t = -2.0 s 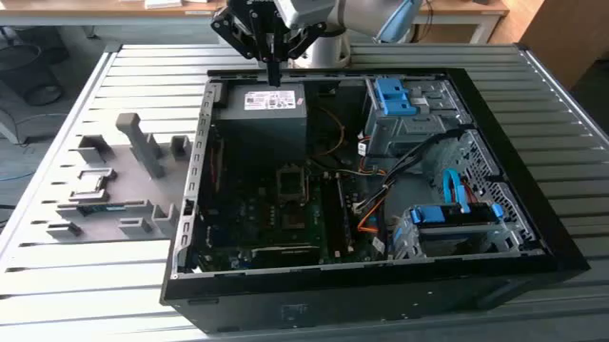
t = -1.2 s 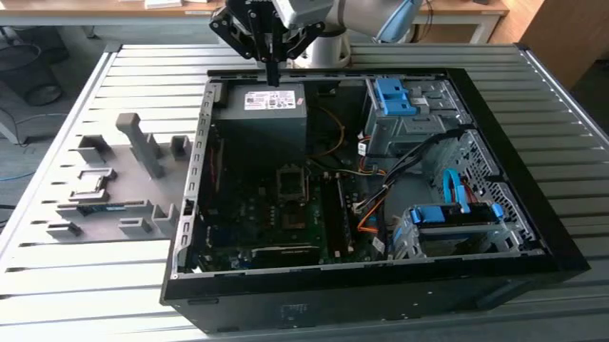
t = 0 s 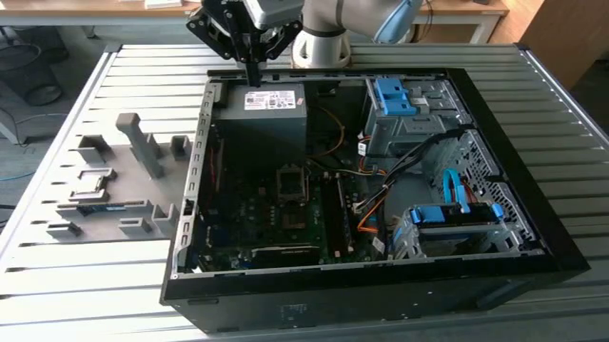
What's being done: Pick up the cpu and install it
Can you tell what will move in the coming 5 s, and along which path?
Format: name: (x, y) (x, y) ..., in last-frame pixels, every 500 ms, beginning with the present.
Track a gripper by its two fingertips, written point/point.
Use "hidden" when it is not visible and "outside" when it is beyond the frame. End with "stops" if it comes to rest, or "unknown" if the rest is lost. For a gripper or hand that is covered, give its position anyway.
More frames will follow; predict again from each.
gripper: (257, 84)/(257, 84) (250, 85)/(249, 85) (244, 85)/(244, 85) (240, 85)/(240, 85) (233, 85)/(233, 85) (227, 85)/(227, 85) (222, 86)/(222, 86) (218, 86)/(217, 86) (212, 86)/(212, 86) (206, 86)/(206, 86) (200, 87)/(199, 87)

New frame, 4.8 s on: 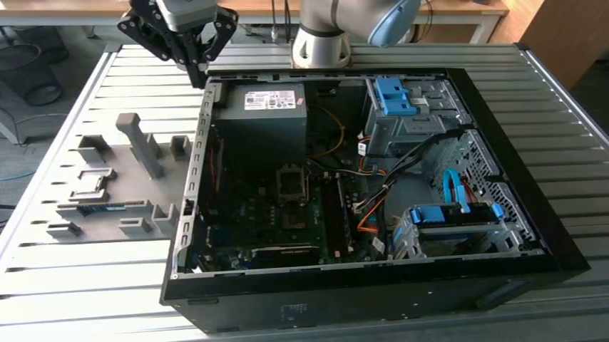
gripper: (202, 86)/(202, 86) (196, 87)/(196, 87) (191, 87)/(191, 87) (186, 87)/(186, 87) (181, 87)/(181, 87) (176, 88)/(176, 88) (171, 88)/(170, 88) (166, 88)/(166, 88) (163, 88)/(163, 88) (159, 89)/(159, 89) (156, 89)/(156, 89)

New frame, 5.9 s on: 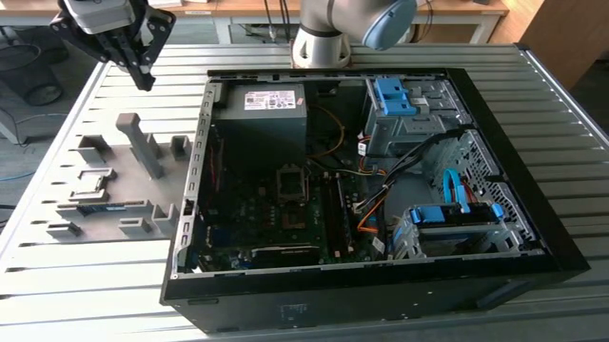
gripper: (149, 89)/(148, 89) (144, 90)/(143, 90) (139, 90)/(139, 90) (136, 90)/(135, 90) (132, 90)/(132, 90) (129, 91)/(129, 91) (124, 91)/(124, 91) (116, 93)/(116, 93) (105, 97)/(105, 97) (101, 102)/(101, 102) (96, 106)/(96, 106)

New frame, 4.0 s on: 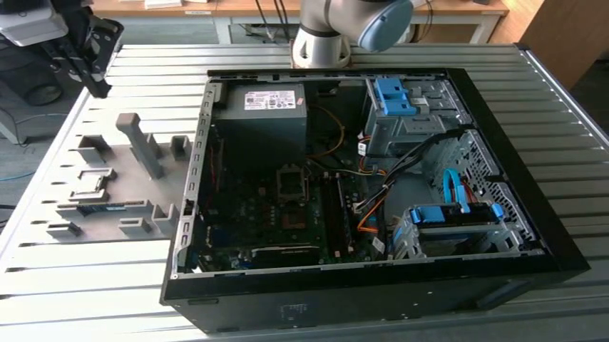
gripper: (105, 97)/(105, 97) (101, 102)/(101, 102) (96, 106)/(96, 106) (92, 111)/(92, 111) (90, 116)/(90, 116) (83, 122)/(83, 122) (71, 127)/(70, 127) (61, 132)/(61, 132) (61, 136)/(61, 136) (65, 141)/(65, 141) (68, 145)/(68, 145)

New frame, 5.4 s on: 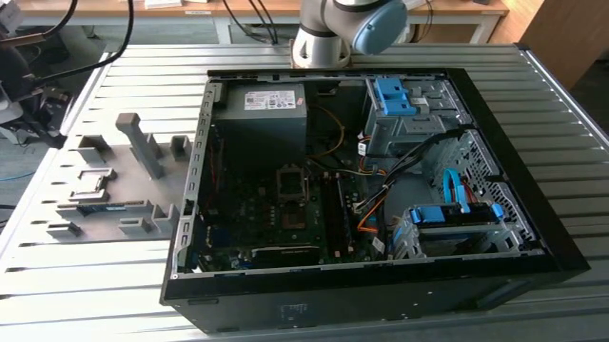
gripper: (63, 148)/(63, 148) (59, 152)/(59, 152) (62, 156)/(62, 156) (65, 160)/(65, 160) (68, 164)/(68, 164) (71, 168)/(71, 168) (72, 170)/(72, 170) (70, 175)/(70, 175) (74, 173)/(74, 173) stops

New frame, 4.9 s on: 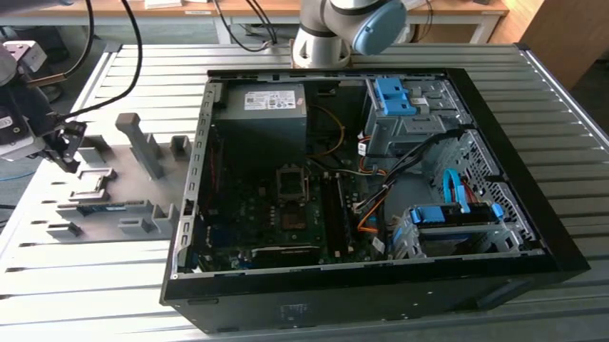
gripper: (76, 172)/(76, 172) (76, 172)/(76, 172) (76, 172)/(76, 172) (79, 172)/(73, 173) (85, 172)/(67, 173) (89, 171)/(62, 173) (90, 171)/(59, 172) (93, 173)/(62, 174) (96, 175)/(65, 178) (102, 177)/(71, 181) (105, 179)/(75, 182)

